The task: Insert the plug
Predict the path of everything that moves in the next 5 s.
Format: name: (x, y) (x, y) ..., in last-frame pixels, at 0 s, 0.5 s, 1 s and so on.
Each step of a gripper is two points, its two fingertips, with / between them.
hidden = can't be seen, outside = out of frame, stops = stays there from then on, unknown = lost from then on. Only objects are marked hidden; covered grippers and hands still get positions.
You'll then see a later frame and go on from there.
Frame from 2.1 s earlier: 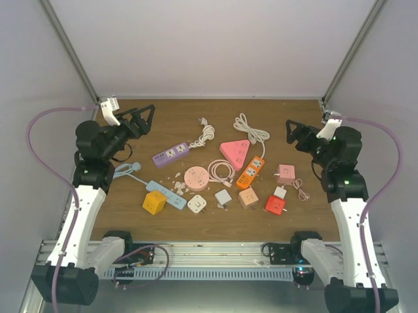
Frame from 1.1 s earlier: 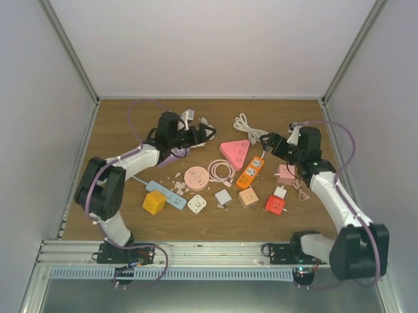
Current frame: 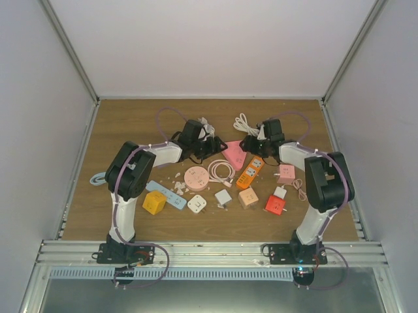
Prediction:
pink triangular power socket: (235, 154) (235, 154) (234, 153) (232, 148) (220, 140) (219, 145) (219, 145) (224, 142) (221, 145) (219, 145) (222, 146)
purple power strip: (171, 155) hidden hidden hidden (171, 155) (171, 155) (171, 155) (171, 155) (171, 155) (177, 154) (193, 152)
robot's left gripper: (216, 152)/(227, 147) (219, 155)/(228, 150) (225, 154)/(230, 151) (224, 147)/(229, 145) (207, 137)/(211, 135) (203, 142)/(206, 140) (201, 141)/(204, 139) (159, 140)/(174, 132) (147, 160)/(163, 152) (157, 158)/(165, 154) (177, 162)/(184, 159)
robot's right gripper: (240, 145)/(251, 149) (240, 146)/(250, 150) (238, 146)/(247, 150) (238, 136)/(249, 141) (241, 135)/(251, 140) (228, 142)/(231, 145) (223, 144)/(222, 145) (225, 142)/(226, 144) (220, 143)/(223, 147) (218, 144)/(221, 147) (226, 143)/(229, 147)

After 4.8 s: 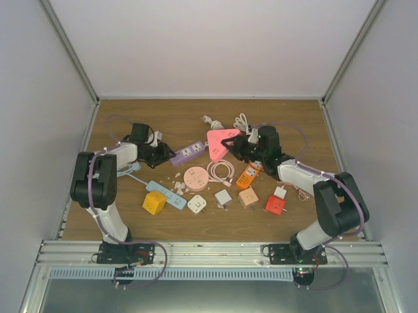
purple power strip: (187, 153) (204, 151) (204, 151) (204, 151) (204, 151) (204, 151) (204, 151) (203, 151) stops
robot's left gripper: (169, 159)/(176, 155) (187, 161)/(194, 158) (185, 160)/(193, 157) (184, 160)/(192, 157) (184, 160)/(192, 158) (183, 160)/(191, 158) (182, 160)/(190, 158) (181, 151)/(189, 148) (189, 141)/(198, 137) (195, 141)/(204, 137) (198, 142)/(207, 138)

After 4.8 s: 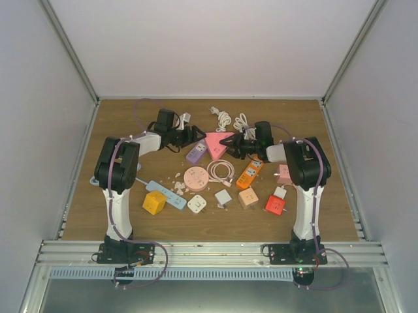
peach cube plug adapter: (248, 198) (248, 198) (248, 198) (248, 198) (248, 198) (248, 198) (248, 198) (248, 198) (249, 198) (245, 190) (227, 159)
robot's left gripper: (197, 140)/(206, 136) (198, 142)/(207, 138) (199, 140)/(209, 137) (202, 137)/(209, 135) (201, 137)/(210, 135) (190, 129)/(203, 127) (175, 151)/(193, 151) (171, 153)/(187, 151) (166, 152)/(183, 149) (168, 150)/(184, 149) (187, 154)/(197, 154)
robot's right gripper: (221, 144)/(223, 150) (221, 142)/(224, 148) (221, 142)/(224, 148) (222, 142)/(226, 149) (226, 139)/(234, 148) (248, 133)/(262, 139) (253, 152)/(273, 159) (241, 195)/(264, 196) (239, 194)/(257, 194) (241, 190)/(256, 190) (224, 152)/(237, 155)

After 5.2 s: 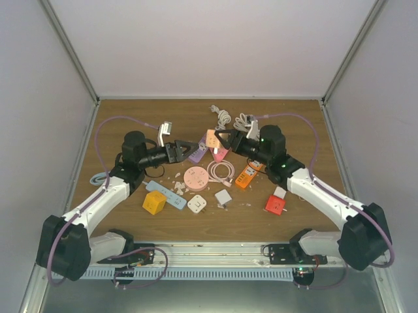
peach cube plug adapter: (215, 139) (205, 133) (209, 136) (213, 139) (218, 144) (222, 150) (231, 156) (252, 165) (249, 156) (243, 147) (237, 139)
robot's left gripper: (190, 148)/(198, 146) (199, 137)/(202, 136) (204, 136)/(206, 139) (208, 138)/(210, 152) (214, 138)/(216, 154) (219, 143)/(221, 159) (218, 139)/(223, 166) (186, 131)/(204, 153) (182, 141)/(202, 150) (187, 138)/(207, 150) (185, 137)/(205, 149)
robot's right gripper: (216, 133)/(224, 137) (208, 126)/(210, 129) (210, 126)/(212, 129) (214, 131)/(227, 130) (213, 143)/(230, 148) (216, 147)/(229, 153) (225, 151)/(237, 158) (247, 161)/(260, 168) (245, 154)/(258, 160) (234, 136)/(246, 144) (231, 128)/(242, 137)

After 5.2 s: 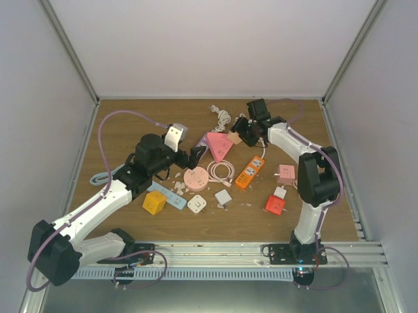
robot's left gripper: (184, 137)/(205, 148) (184, 137)/(204, 148) (183, 136)/(204, 147) (183, 138)/(203, 149) (183, 138)/(203, 149) (183, 141)/(203, 151) (183, 143)/(203, 153) (182, 144)/(203, 153) (183, 143)/(204, 153) (179, 139)/(200, 146) (150, 128)/(174, 129)
robot's right gripper: (231, 130)/(242, 139) (231, 132)/(241, 141) (231, 130)/(241, 139) (230, 131)/(241, 140) (229, 131)/(239, 140) (227, 131)/(237, 140) (226, 133)/(236, 142) (225, 132)/(236, 141) (227, 123)/(248, 132) (214, 148)/(235, 147) (192, 191)/(208, 182)

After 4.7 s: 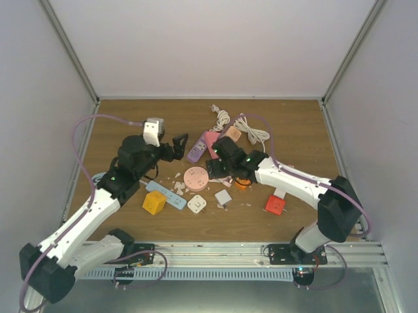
white square plug adapter: (197, 204) hidden (197, 204) (196, 204) hidden (212, 159) (202, 152) (201, 156) stops
robot's left gripper: (164, 131)/(186, 135) (149, 130)/(173, 131) (146, 132)/(170, 132) (145, 133)/(169, 133) (153, 137)/(176, 138) (190, 154)/(203, 157) (200, 156)/(205, 157) (202, 160)/(204, 160) (201, 156)/(202, 157) (202, 155)/(203, 156) (204, 158)/(204, 159)
robot's right gripper: (207, 168)/(228, 163) (190, 204)/(205, 193) (193, 214)/(206, 200) (192, 214)/(204, 200) (196, 191)/(209, 181) (207, 167)/(221, 157) (198, 161)/(211, 148) (196, 165)/(206, 150) (197, 167)/(212, 147) (210, 151)/(218, 144) (206, 148)/(206, 147)

